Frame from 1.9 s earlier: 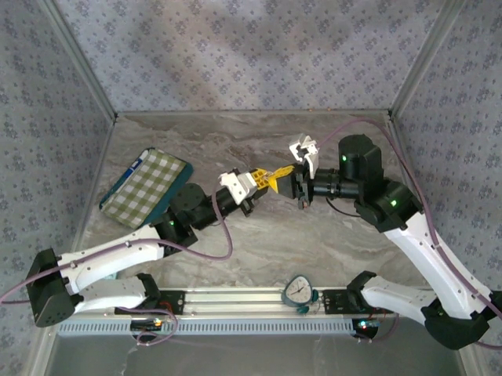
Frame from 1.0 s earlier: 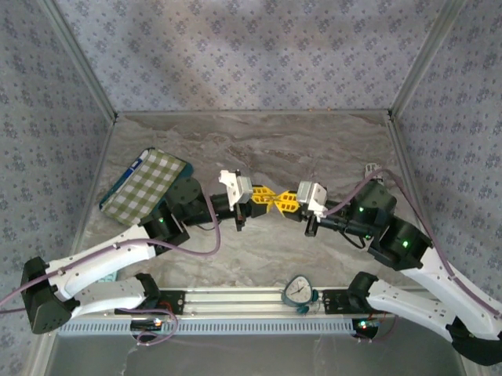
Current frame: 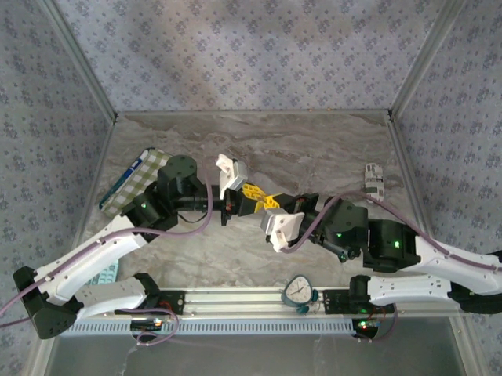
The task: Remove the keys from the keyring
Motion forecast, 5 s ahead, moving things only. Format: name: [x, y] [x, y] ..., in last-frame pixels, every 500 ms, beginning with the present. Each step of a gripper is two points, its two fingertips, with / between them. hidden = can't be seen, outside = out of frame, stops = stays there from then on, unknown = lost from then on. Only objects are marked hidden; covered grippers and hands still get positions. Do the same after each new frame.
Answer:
metal keyring with key: [264, 198] [263, 198] [262, 197] [260, 197] [257, 197] [254, 197] [251, 197] [249, 196] [245, 193] [259, 183] [275, 182]
yellow key tag: [259, 205] [259, 205] [259, 204] [258, 202] [256, 201] [253, 201] [249, 200] [246, 199] [243, 197] [257, 190] [281, 188]
robot's left gripper: [265, 196]/[266, 197] [265, 196]/[265, 198] [266, 198]/[267, 199] [266, 200]/[267, 201] [264, 203]/[264, 204] [261, 203]/[261, 204] [258, 200]/[261, 206] [254, 187]/[262, 203] [257, 194]/[266, 217] [230, 187]/[243, 211] [226, 167]/[241, 185]
robot's right gripper: [263, 204]/[263, 204] [262, 202]/[262, 202] [262, 201]/[262, 201] [259, 202]/[259, 202] [254, 201]/[254, 201] [249, 201]/[249, 200] [247, 202]/[247, 202] [249, 198]/[249, 198] [243, 193]/[243, 193] [263, 181]/[263, 181] [278, 182]/[278, 182]

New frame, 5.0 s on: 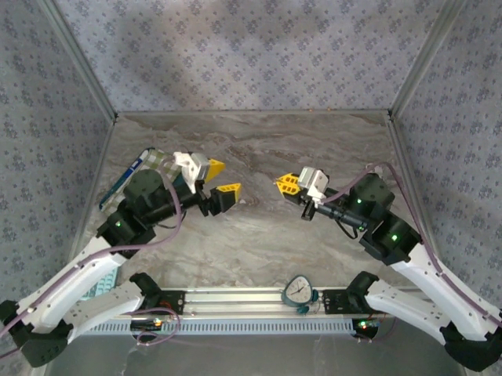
metal keyring with key: [275, 182] [274, 190] [274, 185] [274, 185] [274, 185] [275, 186] [277, 191] [273, 197] [267, 202] [262, 205] [256, 207]
yellow key tag: [281, 188] [277, 195] [269, 196] [270, 195] [271, 194] [272, 194] [272, 199] [267, 204] [262, 208] [257, 208] [252, 210]
robot's left gripper: [225, 167]/[240, 185] [248, 173]/[255, 195] [268, 177]/[278, 207] [277, 175]/[287, 201] [279, 183]/[283, 191] [278, 185]/[279, 187] [277, 190]/[278, 192] [271, 197]/[271, 198] [266, 201]/[267, 203] [262, 207]/[263, 208] [258, 212]/[259, 214]
robot's right gripper: [278, 182]/[278, 182] [278, 190]/[278, 190] [276, 187]/[276, 186] [275, 189]/[275, 188] [275, 188]/[275, 188] [277, 186]/[278, 185] [279, 193]/[279, 192] [272, 201]/[272, 201] [266, 207]/[266, 207] [262, 212]/[262, 212] [255, 217]/[255, 217]

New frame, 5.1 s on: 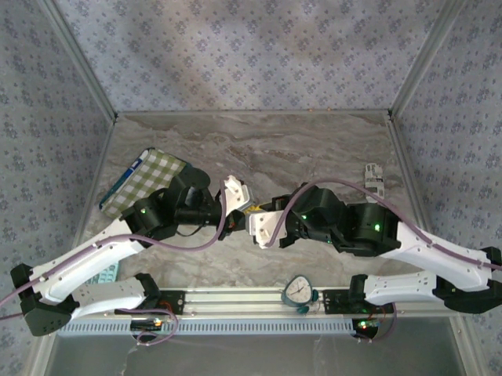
metal keyring with key: [255, 208] [246, 203] [246, 191] [255, 183] [265, 179] [270, 180] [268, 183] [266, 181] [266, 179] [267, 175] [273, 179]
yellow key tag: [251, 210] [244, 204] [244, 196] [252, 190] [263, 186] [267, 187] [264, 191] [263, 190] [262, 189] [263, 185] [267, 189]
robot's left gripper: [258, 213]/[258, 214] [250, 209]/[251, 211] [247, 185]/[255, 195] [243, 176]/[259, 199] [226, 175]/[247, 205] [236, 170]/[251, 203] [256, 178]/[264, 214] [260, 181]/[267, 217] [262, 182]/[269, 218] [261, 179]/[271, 215] [241, 163]/[254, 193]
robot's right gripper: [254, 217]/[254, 217] [245, 212]/[245, 211] [248, 195]/[248, 195] [256, 187]/[256, 187] [273, 180]/[273, 180] [273, 183]/[273, 183] [271, 185]/[271, 185] [270, 184]/[270, 184] [269, 182]/[269, 182] [271, 179]/[271, 179] [277, 181]/[277, 181]

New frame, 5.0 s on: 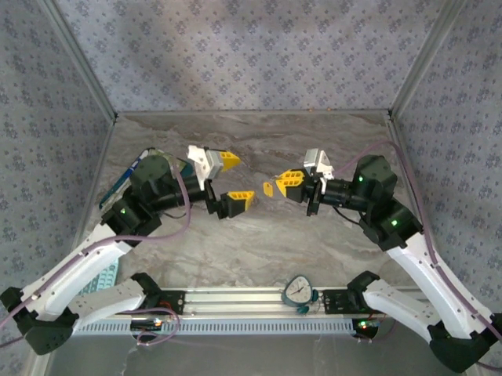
metal keyring with key: [273, 179] [270, 183] [267, 184] [265, 183] [264, 184] [263, 184] [263, 186] [266, 185] stops
yellow key tag: [267, 189] [262, 193] [261, 195] [261, 194] [261, 195] [262, 195] [259, 196] [258, 199] [260, 197] [264, 192] [263, 194]
robot's left gripper: [241, 163]/[254, 193] [257, 167]/[255, 190] [265, 170]/[262, 197] [267, 169]/[268, 197] [265, 167]/[270, 193] [263, 167]/[269, 191] [264, 176]/[265, 190] [264, 184]/[264, 185] [263, 186]/[263, 187] [248, 162]/[252, 179] [256, 170]/[262, 193]
robot's right gripper: [277, 181]/[277, 181] [271, 186]/[271, 186] [270, 185]/[270, 185] [267, 187]/[267, 186] [266, 187]/[266, 187] [265, 188]/[265, 188] [264, 191]/[264, 191] [266, 188]/[266, 188] [271, 190]/[271, 190] [274, 192]/[274, 191] [271, 188]/[271, 188]

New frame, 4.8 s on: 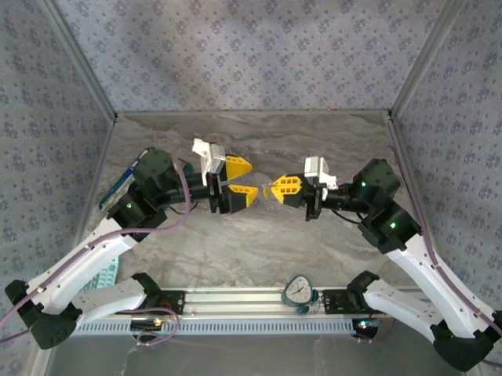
metal keyring with key: [268, 186] [267, 185] [271, 179] [272, 175] stops
yellow key tag: [266, 193] [259, 196] [268, 188] [276, 182] [272, 184] [266, 186] [268, 186] [270, 186] [269, 184] [267, 181] [266, 179]
robot's left gripper: [252, 168]/[257, 189] [261, 172]/[265, 188] [262, 181]/[262, 182] [248, 175]/[250, 182] [252, 168]/[260, 188] [262, 168]/[272, 192] [267, 171]/[272, 180] [257, 169]/[267, 189] [257, 164]/[273, 193] [268, 159]/[281, 183] [273, 166]/[277, 173]
robot's right gripper: [272, 188]/[272, 188] [269, 188]/[269, 187] [271, 183]/[271, 183] [276, 178]/[276, 178] stops

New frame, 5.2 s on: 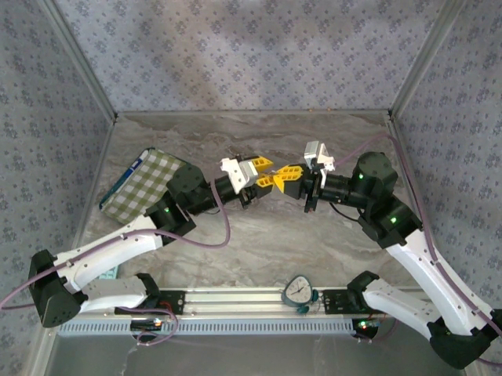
metal keyring with key: [272, 173] [273, 172] [278, 174] [278, 186] [266, 186] [262, 183] [257, 179] [255, 179] [256, 179] [257, 179] [262, 179]
yellow key tag: [266, 179] [267, 178] [271, 178] [273, 188] [265, 191] [260, 191] stops
robot's left gripper: [273, 164]/[278, 175] [276, 170]/[277, 174] [277, 170]/[277, 171] [280, 181]/[281, 182] [268, 172]/[279, 193] [246, 175]/[261, 197] [252, 174]/[266, 197] [259, 171]/[268, 188] [259, 172]/[267, 186] [262, 176]/[265, 184] [257, 173]/[260, 180]
robot's right gripper: [274, 177]/[274, 177] [275, 176]/[275, 176] [281, 177]/[281, 177] [280, 192]/[280, 192] [268, 182]/[268, 181] [263, 180]/[263, 180] [260, 182]/[260, 182] [259, 180]/[259, 180] [259, 180]/[259, 180] [260, 179]/[260, 178] [265, 181]/[265, 181]

